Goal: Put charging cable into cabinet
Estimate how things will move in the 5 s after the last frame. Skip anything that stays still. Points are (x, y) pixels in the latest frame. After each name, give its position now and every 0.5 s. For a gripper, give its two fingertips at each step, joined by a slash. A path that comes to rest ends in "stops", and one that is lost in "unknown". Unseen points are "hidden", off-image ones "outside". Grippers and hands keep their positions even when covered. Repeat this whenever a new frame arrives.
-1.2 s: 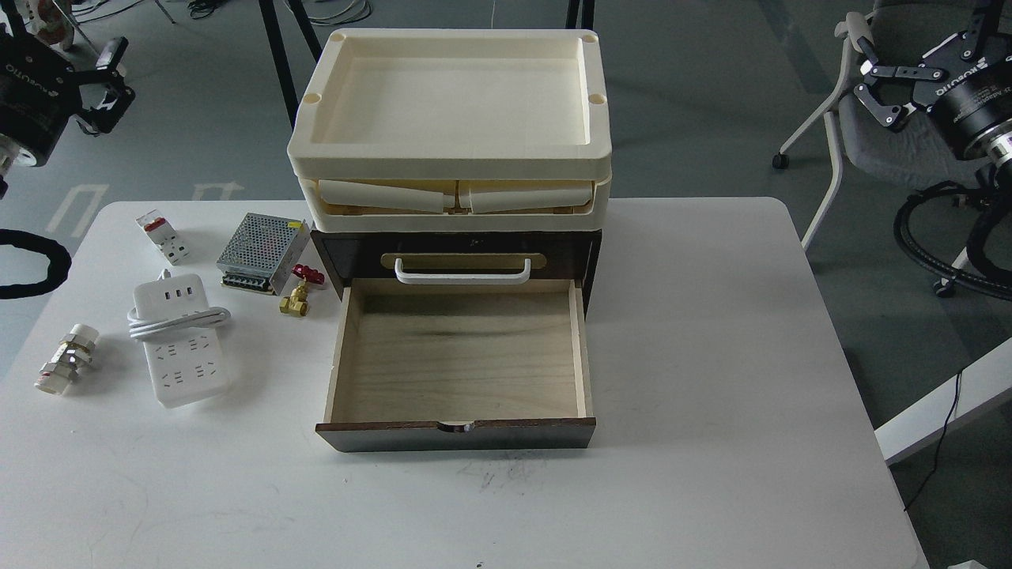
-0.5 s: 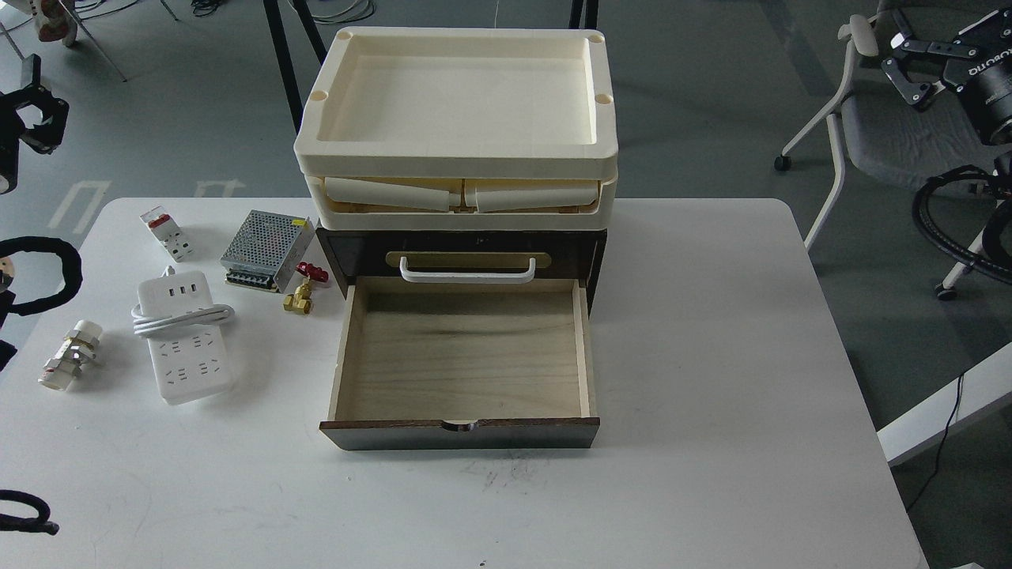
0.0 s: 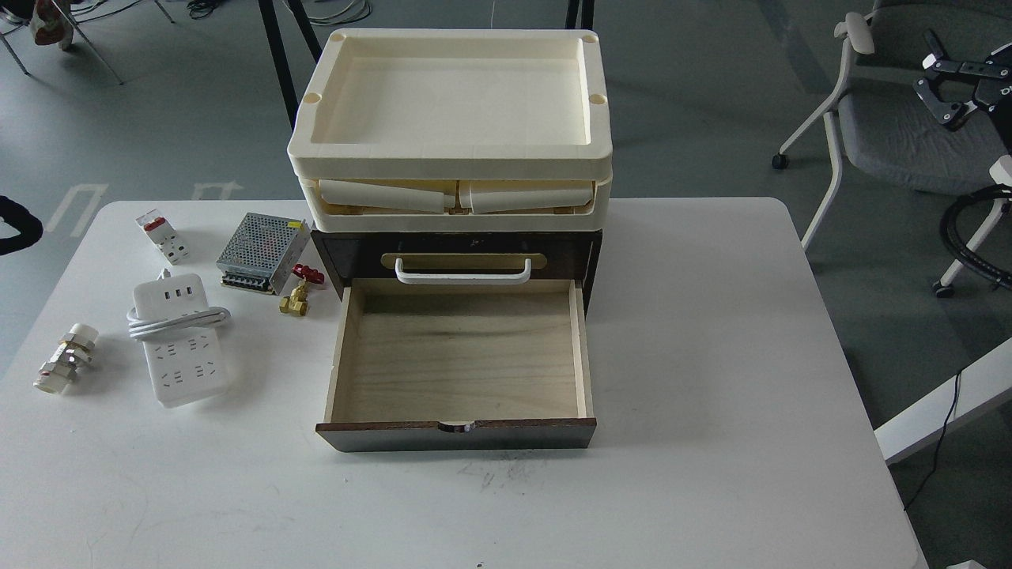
white power strip with coiled cable: (180, 337) (180, 337) (180, 337) (180, 337) (180, 337) (180, 337) (180, 337) (185, 323) (180, 293) (241, 302) (323, 316)
robot's left gripper: outside outside (159, 320)/(104, 279) (215, 322)/(162, 293) (206, 325)/(157, 295) (208, 328)/(175, 303) (198, 323)/(169, 300) (188, 308)/(186, 306) (167, 262)/(167, 262) (104, 255)/(104, 255) (323, 278)/(323, 278)
robot's right gripper: outside/(936, 36) outside/(928, 103) outside/(946, 129) outside/(948, 140) outside/(948, 147) outside/(949, 160) outside/(954, 158) outside/(953, 158) outside/(955, 159) outside/(957, 157) outside/(981, 163)

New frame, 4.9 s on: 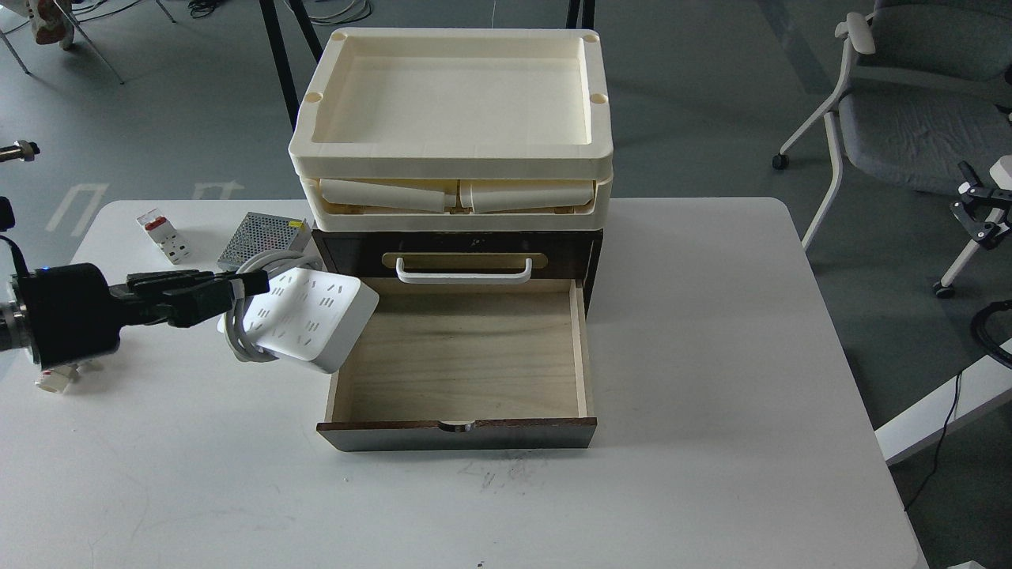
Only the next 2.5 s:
white power strip with coiled cable: (297, 313) (387, 325) (422, 349) (446, 370) (453, 374) (455, 373)
robot's left gripper: (261, 274)/(261, 274) (389, 292)/(389, 292) (389, 330)/(389, 330) (431, 331)/(416, 342) (387, 300)/(372, 332) (40, 117)/(88, 177)
robot's right gripper: outside/(972, 161) outside/(980, 165) outside/(980, 173) outside/(979, 183) outside/(979, 187) outside/(940, 151)

